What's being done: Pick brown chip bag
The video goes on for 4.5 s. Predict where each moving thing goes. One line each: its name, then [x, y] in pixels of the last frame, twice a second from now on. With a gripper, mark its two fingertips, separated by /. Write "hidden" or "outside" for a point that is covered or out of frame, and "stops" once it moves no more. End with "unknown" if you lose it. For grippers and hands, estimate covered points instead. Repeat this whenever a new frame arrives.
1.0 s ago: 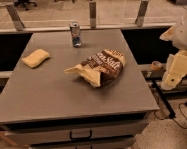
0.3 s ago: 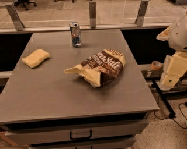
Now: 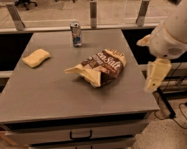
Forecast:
brown chip bag: [99, 68] [99, 68] [99, 68] [99, 68] [99, 68] [99, 69] [98, 70] [97, 70] [95, 69] [95, 69]
robot gripper: [137, 44]/[148, 91] [109, 50]/[128, 91] [99, 52]/[124, 92] [97, 51]/[122, 89] [91, 51]/[117, 86] [86, 55]/[111, 84] [84, 63]/[103, 82] [85, 65]/[99, 80] [89, 66]/[96, 75] [89, 66]/[96, 75]

